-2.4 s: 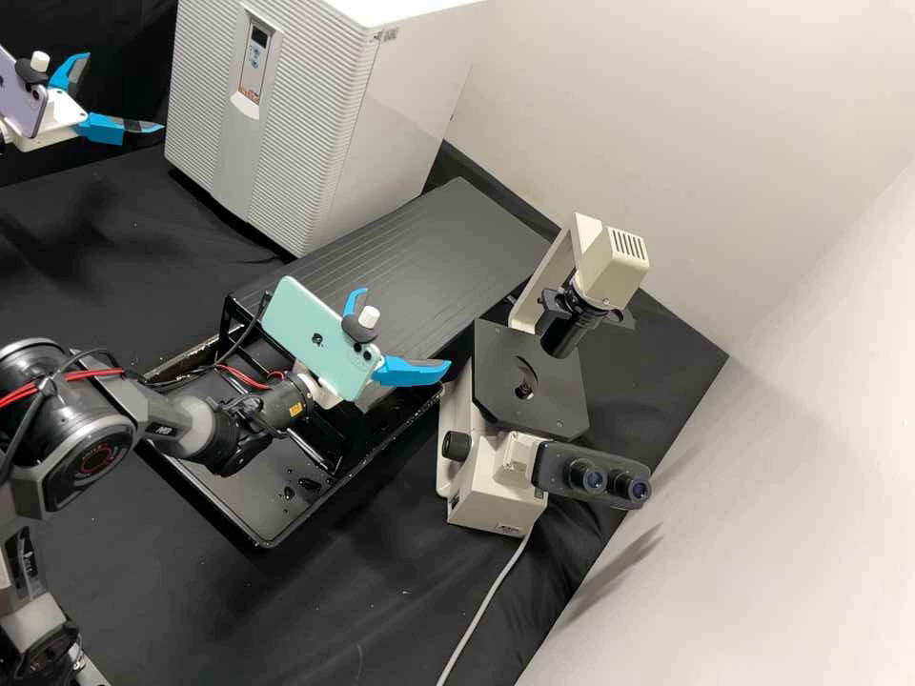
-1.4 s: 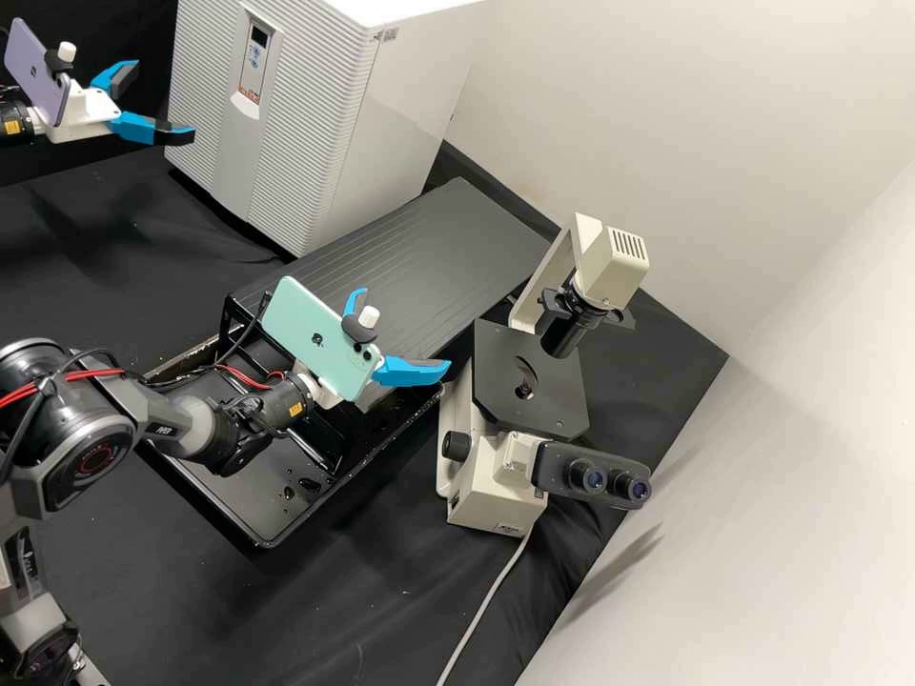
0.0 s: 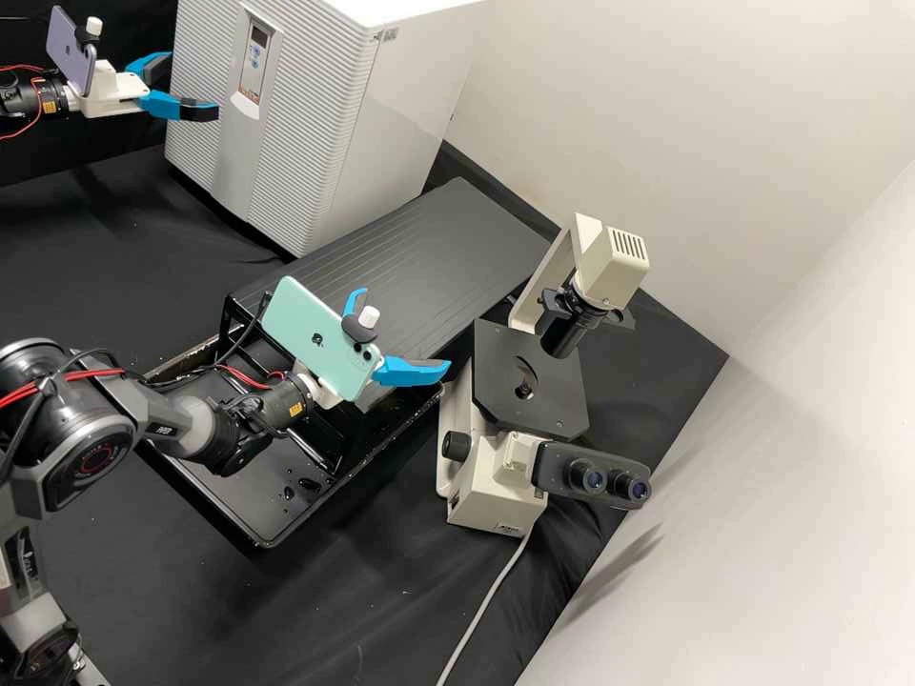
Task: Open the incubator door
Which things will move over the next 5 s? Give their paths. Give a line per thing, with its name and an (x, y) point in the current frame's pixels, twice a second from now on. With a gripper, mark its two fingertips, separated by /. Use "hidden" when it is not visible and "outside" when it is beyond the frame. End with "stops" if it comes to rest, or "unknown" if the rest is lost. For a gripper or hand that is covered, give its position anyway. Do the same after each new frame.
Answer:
left gripper: (176, 56)/(219, 111) (176, 57)/(218, 111) (176, 58)/(217, 111) (179, 67)/(215, 111) (182, 70)/(210, 102) (183, 70)/(207, 99) (182, 71)/(202, 94) (180, 81)/(190, 96) (195, 101)/(201, 117) (184, 102)/(193, 119) (154, 89)/(177, 116)

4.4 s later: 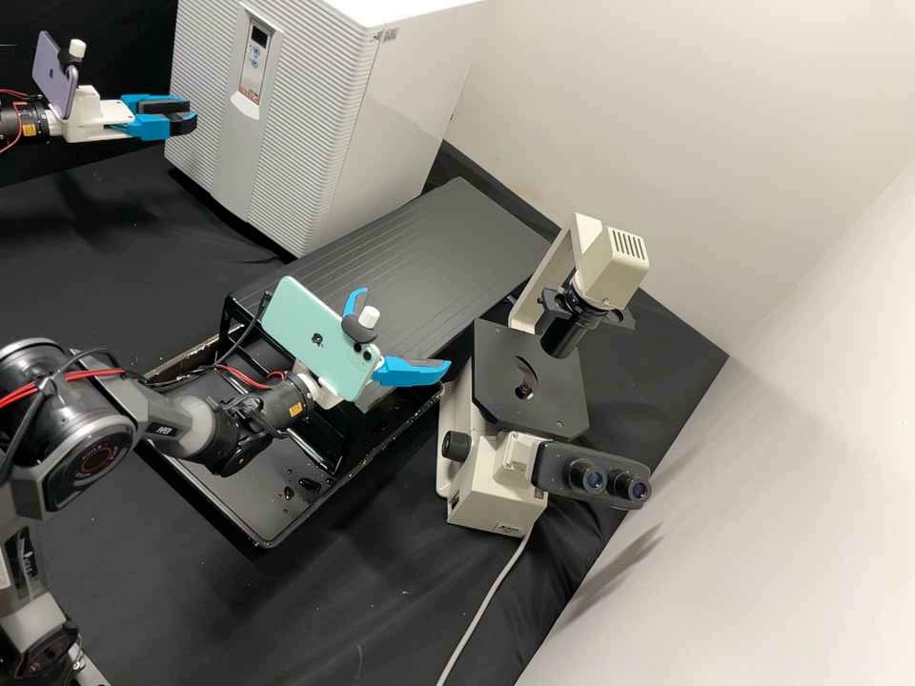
left gripper: (190, 104)/(197, 120) (157, 91)/(177, 116) (139, 81)/(174, 114) (148, 75)/(193, 117) (155, 78)/(203, 125) (159, 80)/(206, 128) (163, 80)/(209, 129) (167, 83)/(213, 133) (173, 88)/(214, 132) stops

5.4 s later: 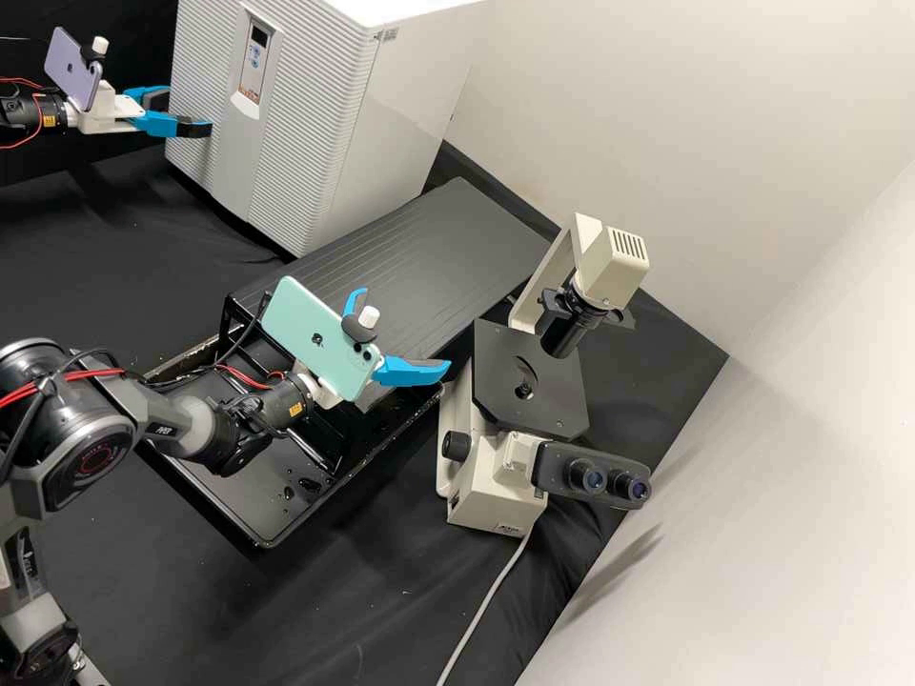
left gripper: (177, 91)/(213, 127) (177, 91)/(210, 127) (176, 91)/(208, 126) (176, 91)/(206, 124) (176, 91)/(204, 123) (176, 92)/(199, 120) (175, 93)/(193, 115) (171, 94)/(180, 111) (164, 91)/(171, 108) (153, 81)/(163, 99) (93, 57)/(107, 71)

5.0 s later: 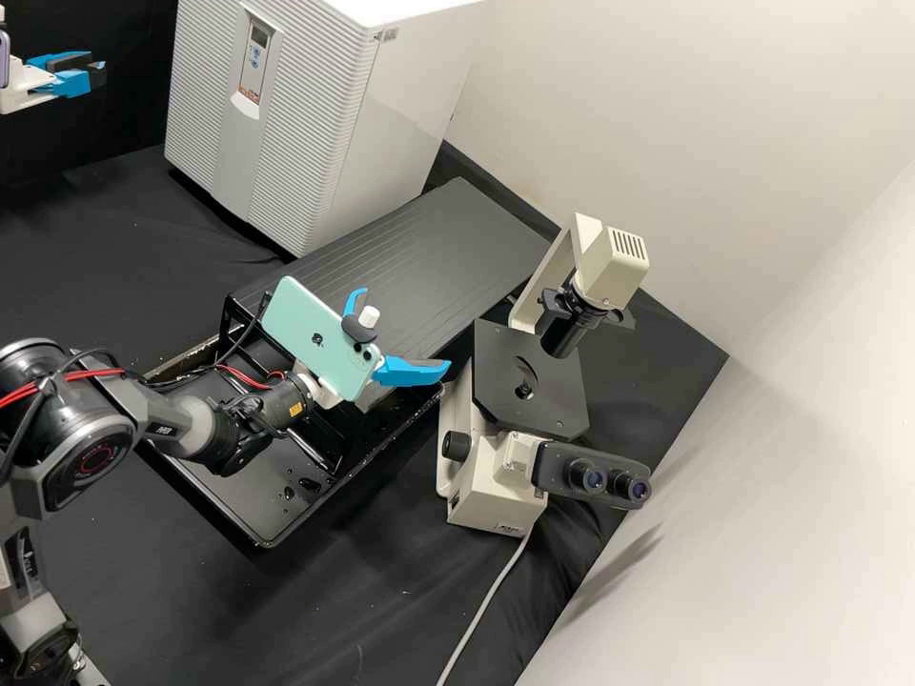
left gripper: (93, 57)/(107, 71) (90, 49)/(104, 64) (114, 56)/(128, 71) (138, 64)/(151, 79) (149, 64)/(162, 79) (157, 57)/(171, 73) (164, 45)/(177, 62) (156, 50)/(173, 67) (133, 55)/(168, 82) (122, 58)/(169, 96) (134, 61)/(185, 107)

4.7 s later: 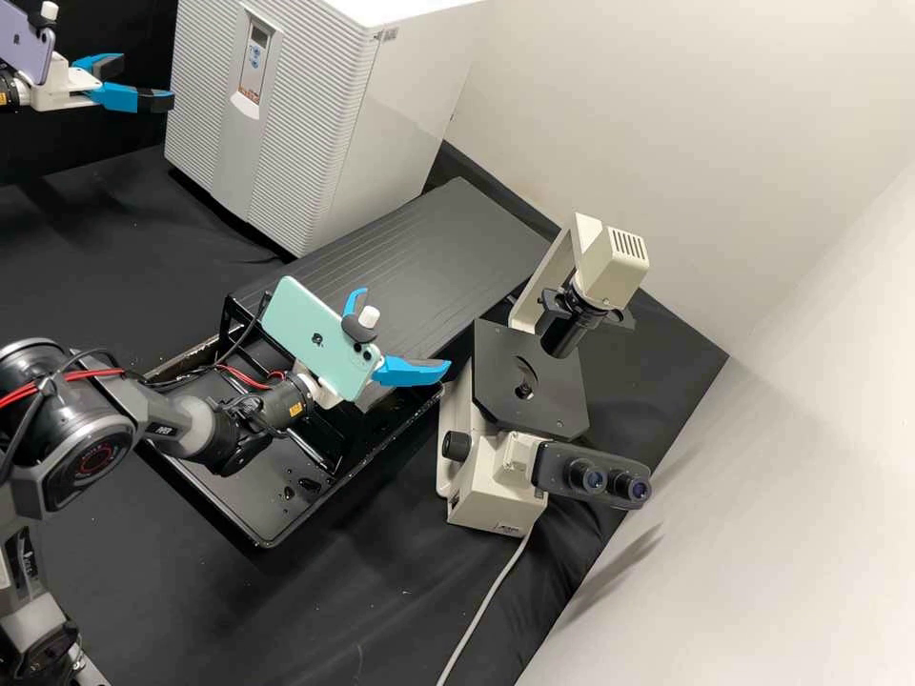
left gripper: (124, 57)/(174, 100) (140, 63)/(192, 111) (154, 56)/(204, 106) (162, 64)/(213, 116) (162, 71)/(213, 121) (163, 73)/(213, 123) (167, 74)/(210, 119) (172, 76)/(207, 114) (177, 77)/(203, 109) (177, 78)/(201, 107) (176, 79)/(197, 104)

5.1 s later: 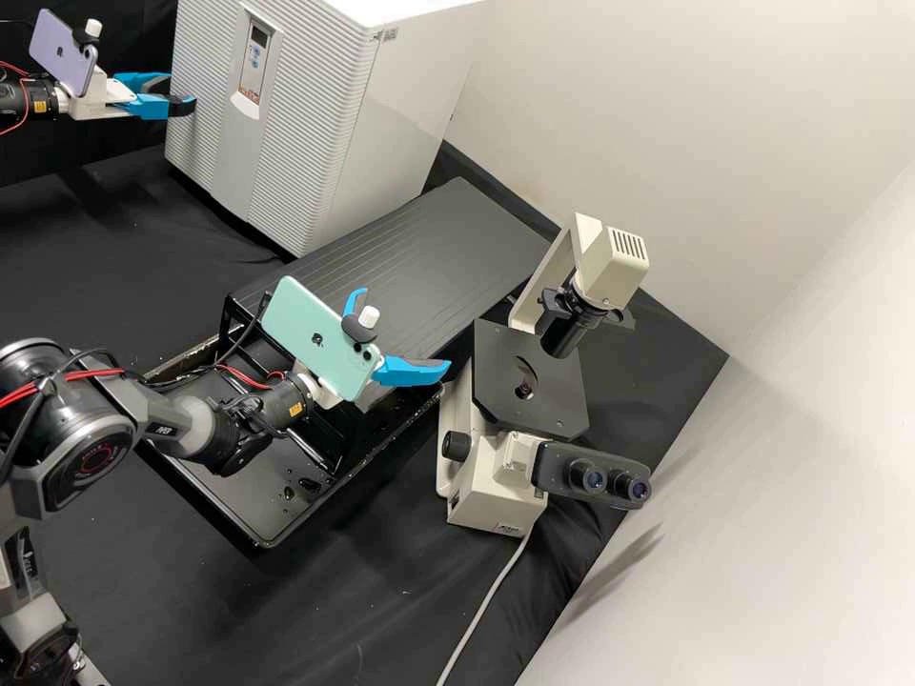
left gripper: (176, 79)/(196, 103) (176, 80)/(193, 100) (180, 83)/(189, 100) (190, 85)/(197, 101) (185, 90)/(196, 111) (154, 79)/(179, 106) (147, 60)/(187, 99) (162, 56)/(212, 109) stops

